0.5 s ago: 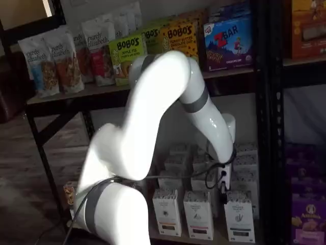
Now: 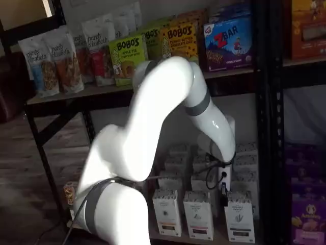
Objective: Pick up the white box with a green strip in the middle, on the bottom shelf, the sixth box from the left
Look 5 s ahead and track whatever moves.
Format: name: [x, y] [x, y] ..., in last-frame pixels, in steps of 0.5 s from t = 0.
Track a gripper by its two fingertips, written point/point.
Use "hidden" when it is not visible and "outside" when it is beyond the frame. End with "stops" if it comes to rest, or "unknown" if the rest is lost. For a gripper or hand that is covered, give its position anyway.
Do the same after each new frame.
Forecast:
white box with green strip: [239, 217] [239, 217] [239, 217] [239, 217] [239, 217] [239, 217] [239, 217] [236, 218] [225, 224] [214, 220] [203, 217]
gripper: [224, 204]/[225, 186] [228, 205]/[228, 188] [231, 207]/[231, 190] [232, 213]/[233, 197] [232, 214]/[232, 199] [232, 212]/[232, 200] [232, 211]/[232, 201] [229, 212]/[229, 202] [218, 217]/[218, 207] [205, 220]/[206, 210] [192, 214]/[194, 203]

